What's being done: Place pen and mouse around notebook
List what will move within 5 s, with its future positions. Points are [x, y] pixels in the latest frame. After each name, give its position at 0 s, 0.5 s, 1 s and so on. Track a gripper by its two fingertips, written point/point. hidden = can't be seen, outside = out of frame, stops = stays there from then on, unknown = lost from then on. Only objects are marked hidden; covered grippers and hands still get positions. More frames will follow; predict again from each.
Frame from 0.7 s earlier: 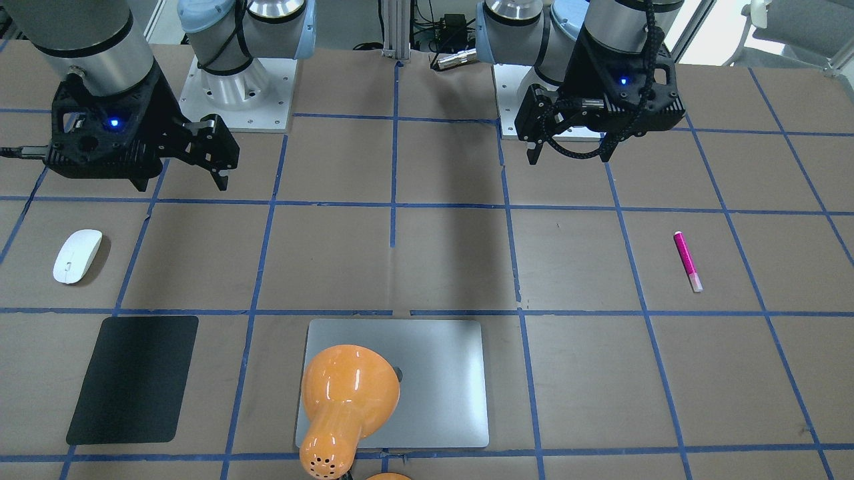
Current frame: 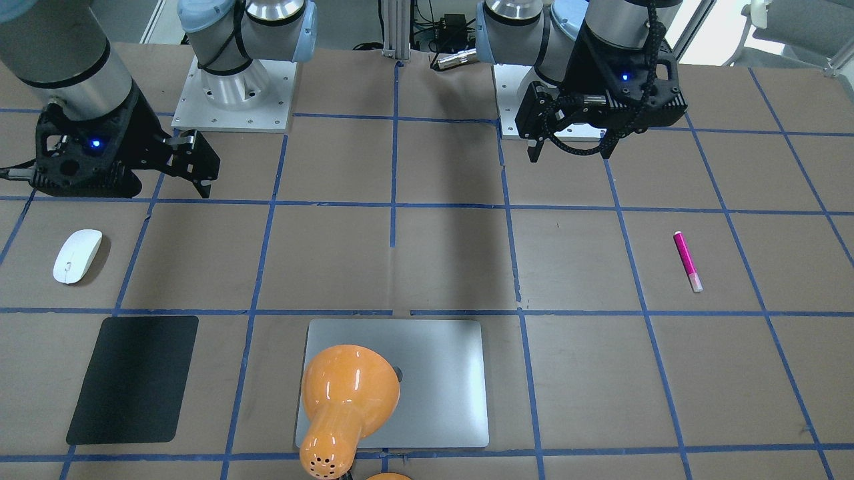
white computer mouse: [77, 256] [77, 256] [77, 256] [77, 256] [77, 256] [77, 256] [77, 256] [74, 264] [70, 276] [77, 297] [97, 329]
pink pen: [687, 261] [687, 261] [687, 261] [687, 261] [687, 261] [687, 261] [687, 261] [671, 261] [648, 260] [600, 259] [519, 255]
robot's left gripper: [600, 155]/[535, 158] [618, 146]/[551, 145] [708, 166]/[647, 164] [733, 217]/[686, 217] [720, 238]/[678, 235] [709, 251]/[670, 251] [700, 254]/[667, 255] [685, 257]/[678, 257] [669, 255]/[662, 257] [586, 258]/[580, 262] [457, 240]/[454, 247]
robot's right gripper: [206, 193]/[136, 192] [195, 198]/[129, 197] [125, 202]/[63, 202] [73, 222]/[20, 221] [90, 244]/[42, 243] [97, 251]/[50, 249] [104, 250]/[59, 247] [103, 249]/[65, 248] [91, 249]/[57, 249] [113, 296]/[74, 300] [145, 344]/[108, 351]

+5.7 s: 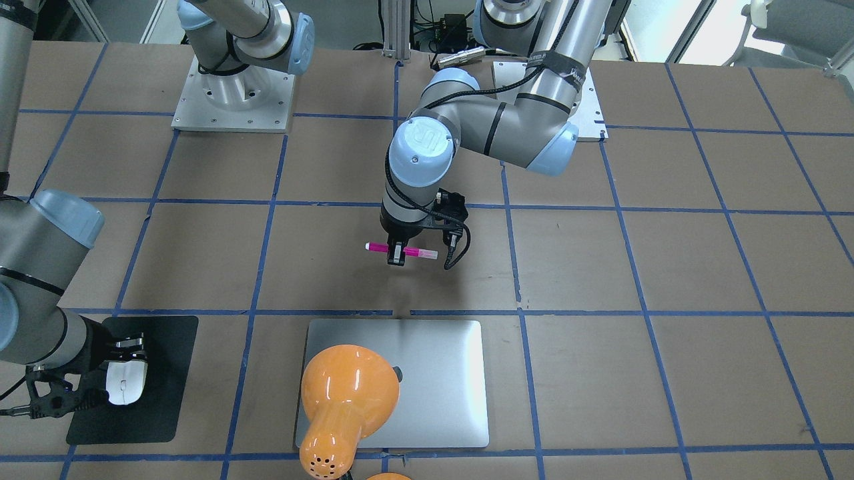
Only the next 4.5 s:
robot's left gripper: [394, 247]/[393, 254] [390, 246]/[389, 254] [402, 242]/[395, 270] [444, 217]/[405, 241] [537, 167]/[482, 178] [599, 143]/[540, 151] [606, 149]/[545, 154] stops
robot's right gripper: [150, 356]/[113, 363] [140, 350]/[88, 358] [137, 333]/[73, 341] [186, 294]/[118, 297] [232, 265]/[164, 267] [245, 231]/[178, 231] [244, 201]/[175, 201] stops

